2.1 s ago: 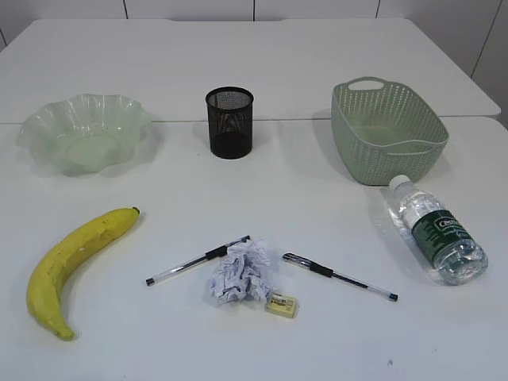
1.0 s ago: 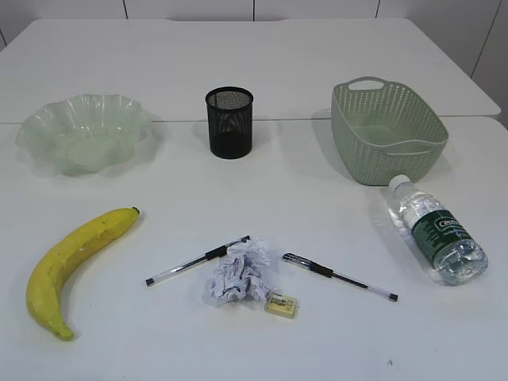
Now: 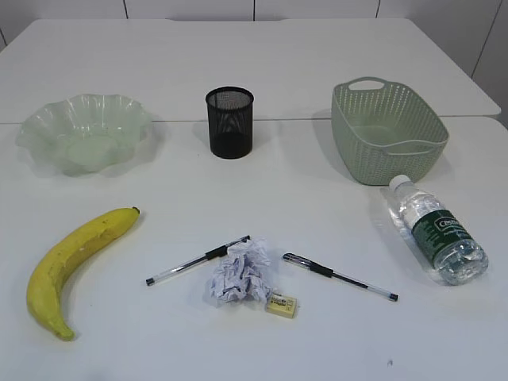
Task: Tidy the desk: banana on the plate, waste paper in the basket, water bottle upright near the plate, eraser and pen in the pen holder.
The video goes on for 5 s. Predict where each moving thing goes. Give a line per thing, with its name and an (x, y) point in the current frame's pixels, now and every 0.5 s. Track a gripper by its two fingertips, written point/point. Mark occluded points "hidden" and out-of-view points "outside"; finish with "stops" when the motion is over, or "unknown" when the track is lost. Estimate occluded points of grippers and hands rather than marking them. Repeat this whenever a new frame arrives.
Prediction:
robot's left gripper: outside outside outside outside outside/(43, 183) (30, 215)/(68, 228) (42, 238)/(77, 252) (48, 248)/(81, 262) (50, 247)/(83, 261) (52, 252)/(83, 265) (59, 253)/(74, 260)
robot's right gripper: outside outside outside outside (506, 189)/outside (501, 195)/outside (503, 195)/outside stops

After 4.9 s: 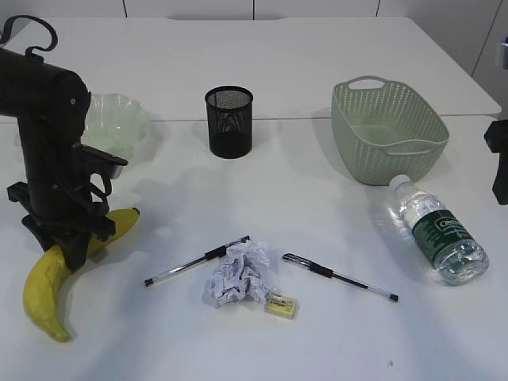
yellow banana: (67, 259) (100, 204) (115, 179) (112, 148) (87, 92) (74, 81) (70, 98) (76, 107) (79, 85) (43, 59) (37, 77)
pale green wavy plate: (84, 133) (84, 133) (84, 133) (84, 133) (84, 133) (84, 133) (84, 133) (73, 129) (67, 130) stops
robot's left gripper: (59, 254)/(74, 261) (84, 202)/(99, 206) (111, 167)/(126, 169) (109, 153)/(124, 156) (88, 72)/(104, 75) (29, 47)/(44, 46) (53, 94)/(67, 93) (60, 105)/(74, 103) (61, 83)/(75, 81) (23, 53)/(38, 51) (15, 74)/(28, 71)
robot's right gripper: (505, 197)/outside outside outside outside outside (498, 164)/outside (497, 162)/outside (495, 159)/outside (494, 159)/outside (494, 159)/outside (488, 152)/outside

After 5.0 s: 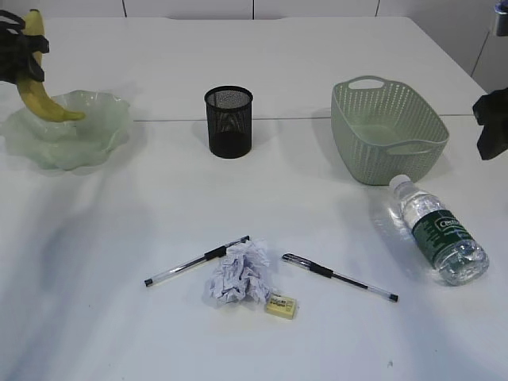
yellow banana: (37, 77) (43, 92) (48, 106) (54, 114) (61, 121) (66, 126) stops
robot's left gripper: (15, 74)/(28, 71) (23, 97)/(37, 94) (29, 107)/(44, 103) (30, 108)/(47, 103) (30, 111)/(50, 105) (32, 109)/(53, 103) outside/(17, 10) outside outside stops
robot's right gripper: (488, 152)/outside (473, 165)/outside (469, 164)/outside (468, 165)/outside (466, 173)/outside (425, 170)/(464, 172) (366, 194)/(398, 200) (275, 241)/(307, 241) (245, 248)/(273, 244) (241, 240)/(268, 234) (239, 257)/(265, 249)

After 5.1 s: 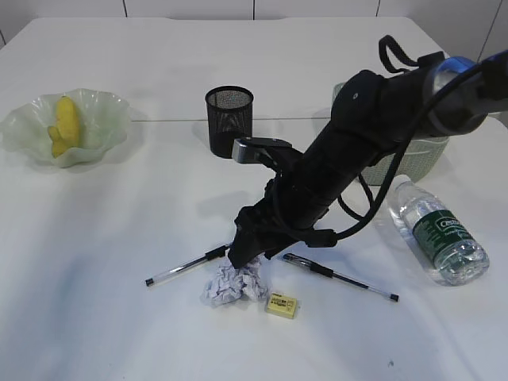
crumpled white paper: (237, 277) (235, 277) (237, 287) (222, 170) (298, 63) (365, 75) (390, 110) (400, 134) stops
robot's right gripper: (236, 258)/(262, 250) (235, 259)/(249, 256) (241, 265)/(243, 265) (232, 149)/(233, 149) (311, 43)/(313, 42) (394, 66)/(395, 65) (395, 94)/(403, 94) (385, 104)/(414, 104) (400, 78)/(431, 78) (415, 104)/(450, 106) (426, 142)/(460, 141)

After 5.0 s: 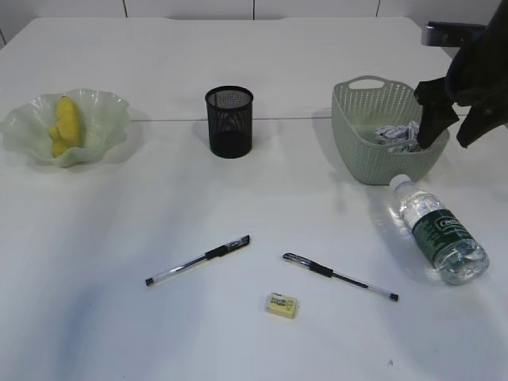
clear water bottle with green label: (439, 232) (439, 232) (439, 232) (439, 232) (439, 232) (435, 231) (423, 227) (395, 219) (364, 201) (327, 138) (298, 46)
robot's right gripper: (426, 142)/(460, 141) (412, 170)/(451, 168) (410, 200)/(448, 196) (411, 210)/(448, 205) (410, 219)/(446, 214) (411, 220)/(436, 217) (408, 216)/(432, 214) (379, 205)/(401, 207) (346, 196)/(365, 199) (308, 126)/(325, 130) outside

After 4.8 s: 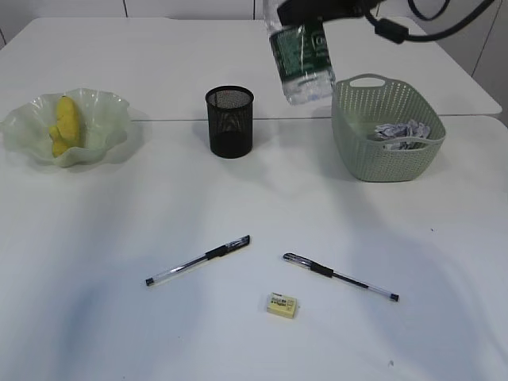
robot's left gripper: outside outside outside outside outside (119, 29)/(125, 29) outside outside outside outside outside
robot's right gripper: (286, 10)/(299, 12) outside outside outside outside outside outside outside outside outside outside

